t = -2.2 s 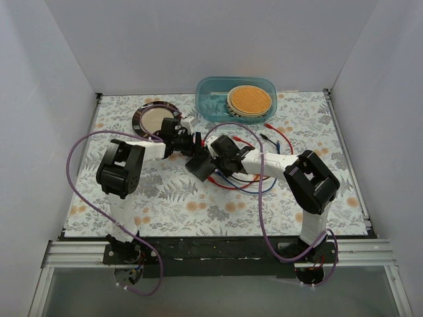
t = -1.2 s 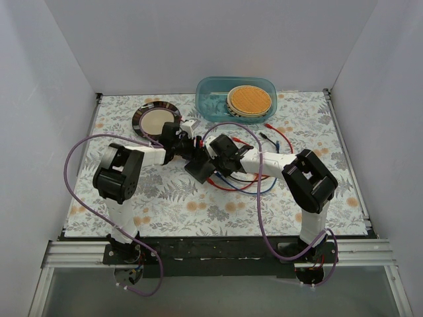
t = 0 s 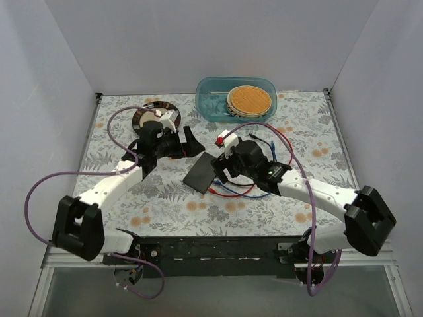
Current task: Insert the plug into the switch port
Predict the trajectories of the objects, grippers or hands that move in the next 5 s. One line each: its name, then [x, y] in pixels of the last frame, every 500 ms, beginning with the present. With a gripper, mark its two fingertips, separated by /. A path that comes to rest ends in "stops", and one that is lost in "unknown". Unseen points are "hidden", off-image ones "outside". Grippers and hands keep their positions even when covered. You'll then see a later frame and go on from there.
red network cable: [279, 152] [279, 152] [279, 152] [279, 152] [278, 151] [271, 145] [279, 139] [338, 140] [323, 159] [266, 171] [261, 174]
red network cable: [239, 169] [239, 169] [239, 169] [239, 169] [240, 169] [245, 171] [251, 174] [253, 177] [239, 169] stops
robot's left gripper: [187, 149]/[205, 147] [185, 143]/[200, 139] [185, 158]/[199, 153] [187, 160]/[202, 156] [189, 160]/[203, 157] [189, 160]/[203, 157] [188, 159]/[203, 156] [188, 159]/[202, 156] [188, 160]/[202, 157] [192, 162]/[204, 159] [208, 172]/[217, 170]
robot's right gripper: [215, 170]/[230, 156] [228, 177]/[246, 164] [231, 178]/[248, 166] [236, 169]/[250, 161] [241, 170]/[250, 165] [244, 166]/[244, 166] [278, 112]/[278, 112] [362, 119]/[362, 119] [289, 107]/[289, 107] [233, 171]/[233, 171] [224, 174]/[224, 174]

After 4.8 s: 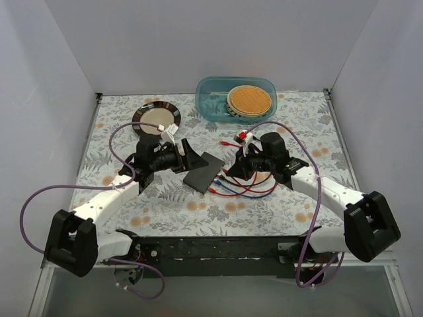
robot's left gripper: [198, 165]/[208, 162] [213, 176]/[221, 174] [217, 174]/[221, 173] [219, 174]/[222, 173] [220, 174]/[221, 173] [220, 171]/[221, 171] [220, 170]/[221, 170] [220, 171]/[221, 171] [219, 171]/[220, 171] [219, 172]/[220, 172] [212, 169]/[224, 171]
robot's right gripper: [227, 172]/[227, 172] [224, 176]/[224, 176] [222, 179]/[222, 179] [222, 178]/[222, 178] [223, 177]/[223, 177] [222, 179]/[230, 167] [223, 177]/[226, 171] [221, 176]/[224, 172] [220, 176]/[221, 174] [219, 180]/[221, 177] [221, 179]/[221, 179]

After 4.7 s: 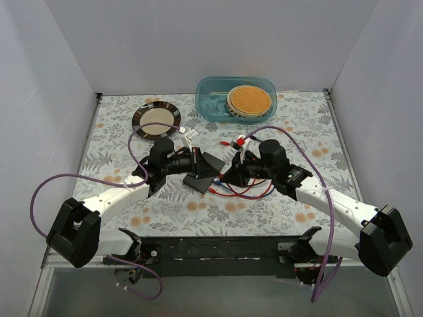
red network cable: [255, 172] [258, 172] [260, 171] [263, 169] [263, 168] [262, 168] [262, 167] stops
robot's left gripper: [219, 172]/[220, 172] [204, 163]/[219, 163] [191, 166]/[210, 164] [186, 167]/[206, 165] [191, 156]/[208, 155] [196, 158]/[211, 158] stops
robot's right gripper: [220, 178]/[220, 178] [222, 179]/[222, 179] [232, 179]/[232, 179] [235, 174]/[235, 174] [233, 175]/[233, 175] [230, 173]/[230, 173] [230, 174]/[230, 174] [228, 174]/[228, 174] stops

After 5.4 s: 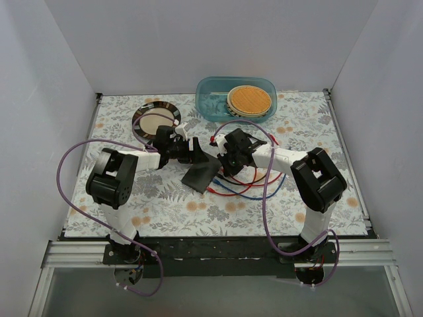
black network switch: [202, 172] [201, 170] [201, 170] [201, 170] [200, 170] [200, 170] [200, 170] [199, 170] [199, 169] [197, 168] [193, 167]
red network cable: [258, 167] [258, 167] [258, 167] [257, 167] [256, 167] [256, 167] [255, 168] [255, 168] [254, 167] [252, 168] [248, 170]
red network cable: [238, 170] [237, 170] [237, 170] [237, 170] [237, 170] [236, 170] [235, 170] [235, 170] [235, 170] [231, 172] [226, 175]
blue network cable: [260, 182] [258, 182] [258, 182] [258, 182] [258, 182] [257, 182] [256, 183] [256, 183] [255, 183] [249, 187] [242, 192]
black network cable: [251, 164] [250, 163] [250, 163] [250, 163] [250, 163] [250, 164] [249, 164] [249, 164] [249, 164] [245, 168] [241, 174]
robot's right gripper: [226, 174]/[226, 174] [225, 173]/[225, 173] [225, 174]/[225, 174] [224, 174]/[224, 174] [224, 173]/[224, 173] [224, 173]/[224, 173] [224, 174]/[224, 174] [224, 175]/[224, 175] [223, 173]/[223, 173] [222, 172]/[222, 172] [215, 178]/[215, 178]

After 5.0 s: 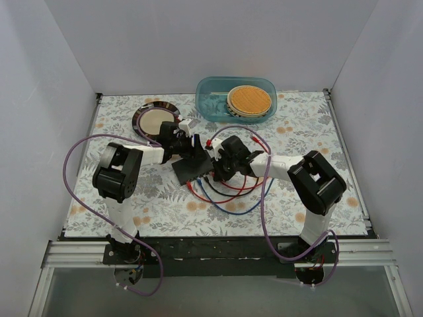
black network switch: [193, 167] [193, 169] [194, 170] [196, 172] stops
red network cable: [226, 175] [227, 177] [227, 177] [230, 178] [234, 179] stops
black network cable: [241, 174] [241, 176] [241, 176] [245, 177] [249, 177] stops
robot's right gripper: [215, 178]/[215, 178] [216, 179]/[216, 179] [216, 178]/[216, 178] [220, 180]/[220, 180] [224, 181]/[224, 181] [224, 181]/[224, 181] [222, 180]/[222, 180] stops

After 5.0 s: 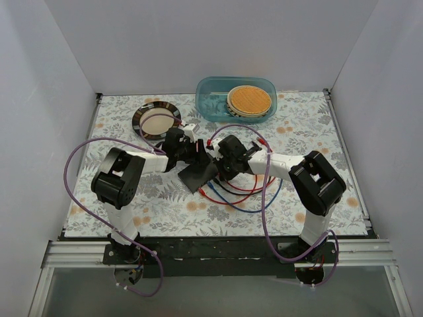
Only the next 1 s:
robot's left gripper: [203, 160]/[211, 161] [203, 159]/[216, 161] [190, 157]/[208, 155]
robot's right gripper: [221, 177]/[221, 177] [222, 177]/[222, 177] [215, 167]/[224, 162]

